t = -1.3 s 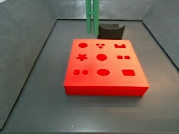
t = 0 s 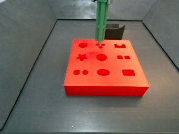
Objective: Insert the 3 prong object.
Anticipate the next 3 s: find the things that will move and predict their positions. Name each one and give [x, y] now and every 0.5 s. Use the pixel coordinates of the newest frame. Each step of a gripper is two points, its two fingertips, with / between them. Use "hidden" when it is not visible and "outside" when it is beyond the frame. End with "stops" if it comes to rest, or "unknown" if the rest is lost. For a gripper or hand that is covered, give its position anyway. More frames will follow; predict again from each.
green three-prong peg: [102, 18] [102, 18] [103, 17] [103, 19] [102, 22] [102, 30] [101, 36]
robot gripper: [94, 1]/[109, 4] [95, 2]/[110, 5] [97, 2]/[111, 5] [97, 6]/[111, 9] [96, 11]/[110, 14] [96, 20]/[109, 23] [95, 27]/[108, 31]

